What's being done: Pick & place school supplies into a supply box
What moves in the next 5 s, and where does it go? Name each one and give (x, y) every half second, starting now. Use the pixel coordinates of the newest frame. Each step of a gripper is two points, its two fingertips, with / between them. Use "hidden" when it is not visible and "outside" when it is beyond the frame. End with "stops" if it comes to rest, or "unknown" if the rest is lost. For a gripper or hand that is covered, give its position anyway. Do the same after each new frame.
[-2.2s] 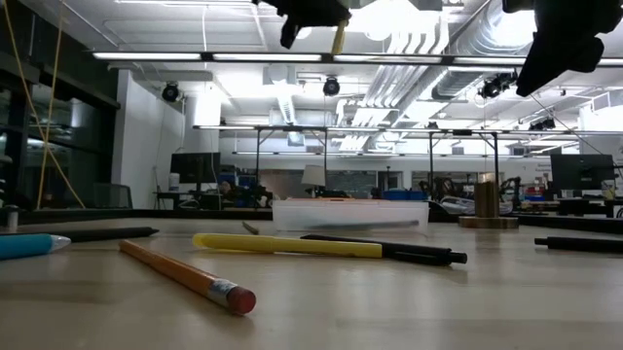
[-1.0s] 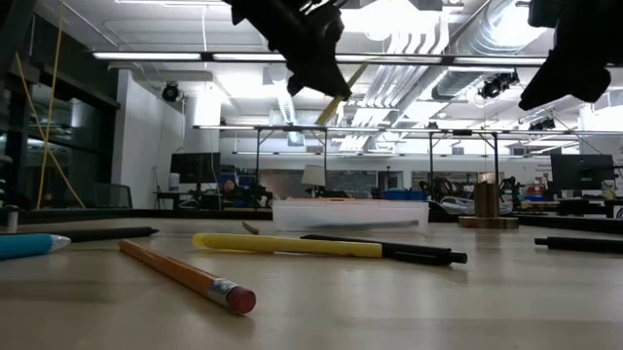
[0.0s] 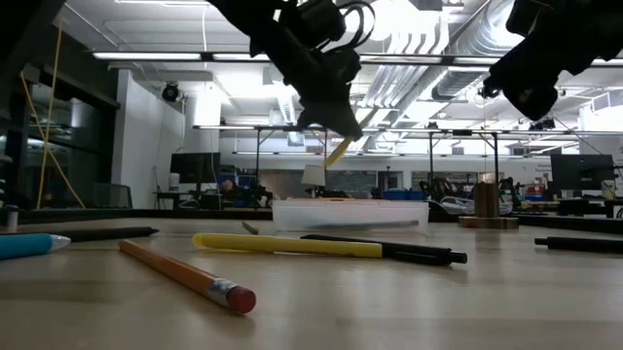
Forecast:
yellow pen: (350, 138) (349, 160) (341, 171) (353, 185) (352, 195) (344, 215) (345, 222) stops
robot's left gripper: (356, 139)/(358, 137) (353, 163)/(355, 162) (344, 174)/(346, 173) (349, 195)/(350, 194) (347, 201)/(347, 201) (343, 202)/(343, 202) (341, 200)/(342, 200) (313, 144)/(317, 141) (282, 96)/(289, 91) (252, 92)/(261, 89) (226, 147)/(238, 144)
robot's right gripper: (488, 74)/(486, 80) (474, 73)/(472, 78) (469, 76)/(467, 81) (466, 73)/(465, 79) (464, 78)/(463, 84) (464, 76)/(462, 82) (464, 77)/(462, 82) (463, 77)/(461, 83) (464, 77)/(462, 83) (468, 86)/(466, 91) (476, 98)/(474, 103)

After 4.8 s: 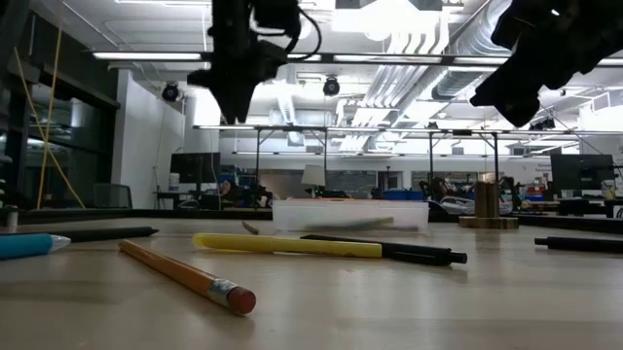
wooden pencil: (250, 228) (250, 228) (250, 228) (250, 228) (248, 228) (240, 228) (231, 228) (221, 228) (210, 227) (206, 216) (206, 199)
robot's left gripper: (231, 126)/(241, 124) (239, 167)/(252, 163) (245, 181)/(259, 176) (243, 199)/(258, 195) (241, 202)/(255, 198) (237, 223)/(252, 221) (233, 230)/(248, 228) (234, 230)/(235, 230) (228, 225)/(231, 225) (225, 221)/(228, 222) (229, 206)/(232, 206)
robot's right gripper: (473, 95)/(471, 100) (483, 84)/(481, 88) (504, 72)/(502, 77) (497, 93)/(494, 98) (492, 105)/(490, 110) (492, 109)/(490, 114) (490, 110)/(488, 115) stops

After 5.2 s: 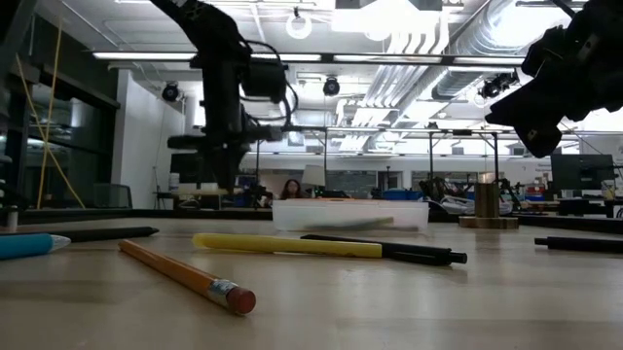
wooden pencil: (206, 192) (227, 123) (248, 55) (274, 12) hidden hidden hidden hidden (300, 29) (317, 97) (331, 127)
robot's left gripper: (226, 191)/(229, 191) (235, 132)/(238, 131) (263, 65)/(265, 62) (288, 12)/(289, 8) outside outside outside outside (323, 25)/(324, 21) (341, 96)/(342, 92) (350, 116)/(352, 114)

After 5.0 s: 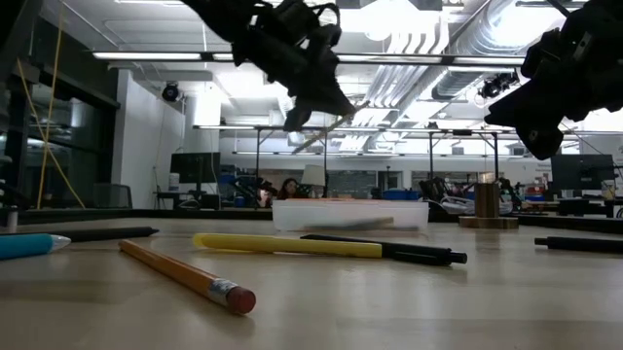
wooden pencil: (331, 127) (339, 144) (338, 152) (344, 166) (338, 181) (339, 185) (345, 185) (341, 199) (337, 213) (336, 216) (336, 219)
robot's left gripper: (350, 116)/(352, 114) (358, 133)/(360, 132) (359, 140)/(360, 140) (363, 159)/(364, 159) (360, 178)/(361, 178) (367, 177)/(367, 177) (372, 178)/(372, 178) (371, 186)/(370, 186) (366, 203)/(366, 204) (370, 201)/(369, 203) (368, 195)/(365, 201)

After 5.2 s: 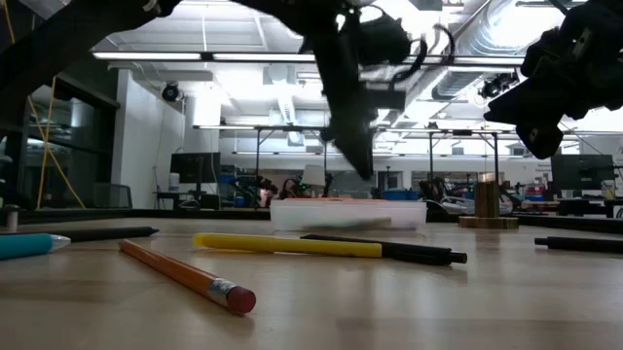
robot's left gripper: (369, 170)/(366, 175) (345, 114)/(347, 114) (298, 101)/(302, 99) (293, 64)/(298, 59) (287, 28)/(294, 17) (281, 3)/outside (270, 2)/outside (211, 67)/(226, 62) (156, 110)/(167, 112) (126, 143)/(137, 146) (109, 193)/(120, 196)

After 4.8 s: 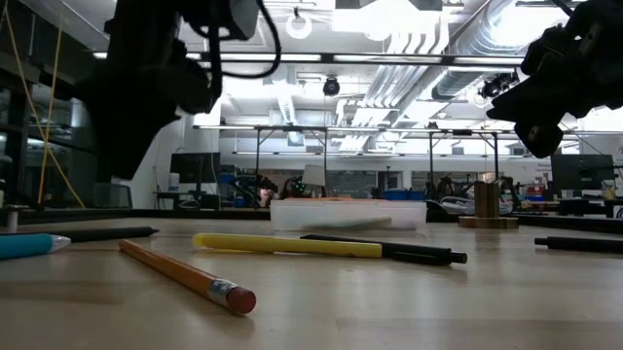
black pen: (80, 235) (80, 235) (82, 234) (84, 235) (83, 235) (87, 230) (110, 185) (181, 100) (234, 37) hidden hidden
robot's left gripper: (116, 176)/(128, 179) (117, 203)/(128, 205) (107, 232)/(118, 234) (99, 244)/(111, 246) (112, 245)/(113, 245) (121, 234)/(121, 234) (141, 187)/(141, 187) (200, 99)/(200, 99) (267, 22)/(267, 22) outside outside
robot's right gripper: (490, 107)/(488, 113) (490, 108)/(488, 113) (490, 107)/(488, 113) (489, 106)/(487, 111) (489, 106)/(487, 111) (489, 106)/(487, 111) (489, 106)/(487, 111) (489, 106)/(487, 111) (483, 106)/(482, 111) (474, 65)/(472, 71) (479, 19)/(476, 26)

